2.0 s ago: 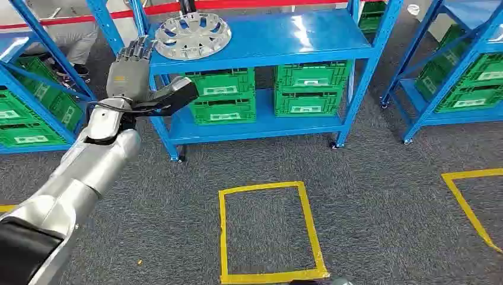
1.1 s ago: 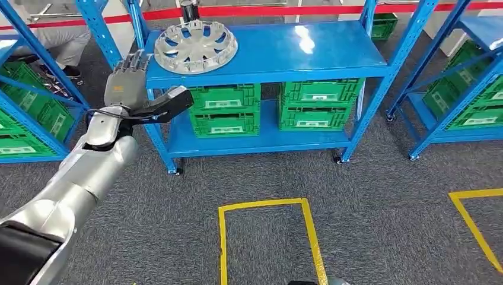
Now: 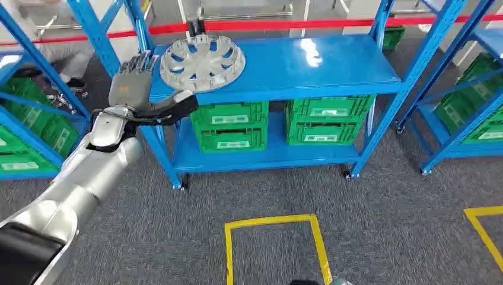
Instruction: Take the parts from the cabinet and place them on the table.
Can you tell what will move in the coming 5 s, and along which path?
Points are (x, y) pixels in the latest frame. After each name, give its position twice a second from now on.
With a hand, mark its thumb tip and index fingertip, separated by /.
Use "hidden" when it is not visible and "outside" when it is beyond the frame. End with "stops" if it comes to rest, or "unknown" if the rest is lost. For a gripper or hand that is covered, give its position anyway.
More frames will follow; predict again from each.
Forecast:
silver plastic hubcap: (202, 64) (210, 70) (204, 76) (203, 85) (202, 93) (208, 101) (207, 111) (207, 123) (215, 127) stops
left robot hand: (179, 93)/(157, 56) (177, 95)/(155, 60) (184, 98)/(163, 63) (188, 102)/(169, 66) (193, 106)/(174, 68) (195, 108)/(177, 69) (200, 115)/(183, 75) (202, 127)/(189, 87) (204, 151)/(196, 113) (204, 161)/(196, 126) (202, 168)/(196, 141)

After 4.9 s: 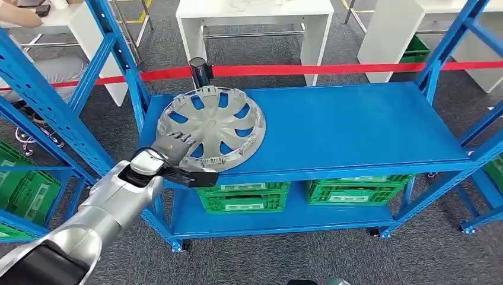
left robot hand: (202, 168)/(195, 140) (204, 172)/(199, 143) (203, 180)/(196, 149) (210, 184)/(204, 149) (214, 188)/(209, 151) (214, 191)/(210, 154) (216, 191)/(212, 155) stops

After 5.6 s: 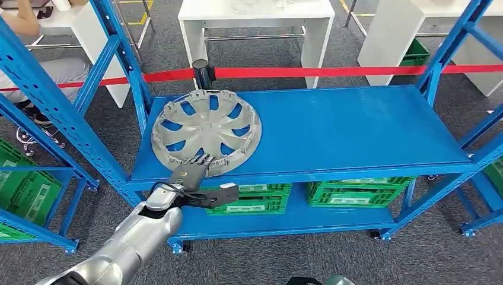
silver plastic hubcap: (206, 133) (206, 133) (205, 136) (202, 142) (190, 146) (190, 146) (191, 146) (191, 146) (191, 147) (191, 148) (192, 151)
left robot hand: (218, 193)/(215, 157) (218, 193)/(215, 157) (217, 192)/(214, 159) (215, 188)/(212, 166) (214, 187)/(213, 167) (214, 187)/(215, 167) (217, 195)/(215, 162) (218, 196)/(216, 162) (218, 197)/(215, 162) (219, 198)/(216, 163) (219, 201)/(217, 166)

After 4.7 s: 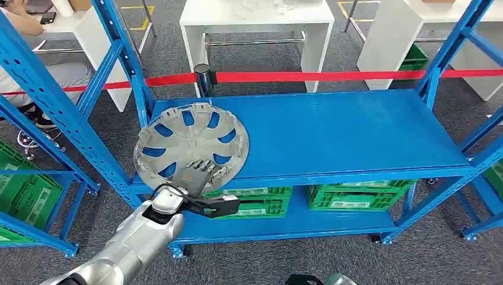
left robot hand: (219, 198)/(216, 165) (219, 203)/(217, 167) (220, 207)/(217, 167) (221, 206)/(214, 166) (222, 206)/(210, 167) (215, 206)/(206, 166) (209, 206)/(201, 165) (200, 196)/(197, 173) (196, 189)/(200, 175) (195, 185)/(200, 174) (195, 184)/(199, 174)

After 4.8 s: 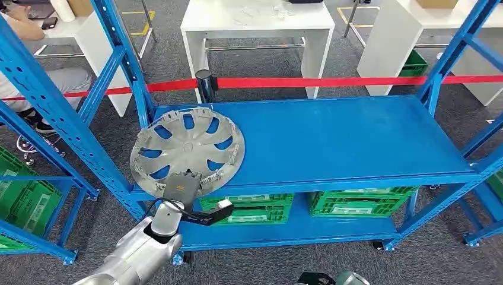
silver plastic hubcap: (187, 153) (187, 153) (188, 153) (204, 131) (212, 118) (220, 104) (228, 85) (240, 78) (245, 78) stops
left robot hand: (195, 184)/(199, 174) (195, 184)/(199, 174) (197, 183)/(201, 175) (204, 168)/(206, 154) (200, 146)/(196, 131) (196, 124)/(187, 107) (190, 104)/(177, 83) (184, 93)/(171, 73) (180, 92)/(167, 74) stops

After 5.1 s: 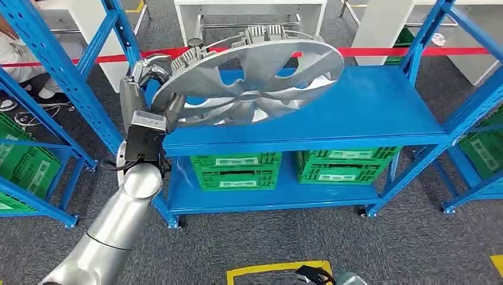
silver plastic hubcap: (247, 81) (244, 86) (240, 90) (237, 94) (238, 95) (238, 96) (239, 96) (238, 97) (234, 100) (229, 101) (219, 90)
left robot hand: (181, 94)/(168, 75) (178, 97)/(166, 79) (176, 101)/(165, 83) (174, 105)/(163, 87) (175, 105)/(164, 87) (175, 106)/(165, 88) (176, 106)/(166, 88) (174, 107)/(165, 89) (172, 111)/(163, 93) (170, 113)/(160, 96) (164, 108)/(152, 94)

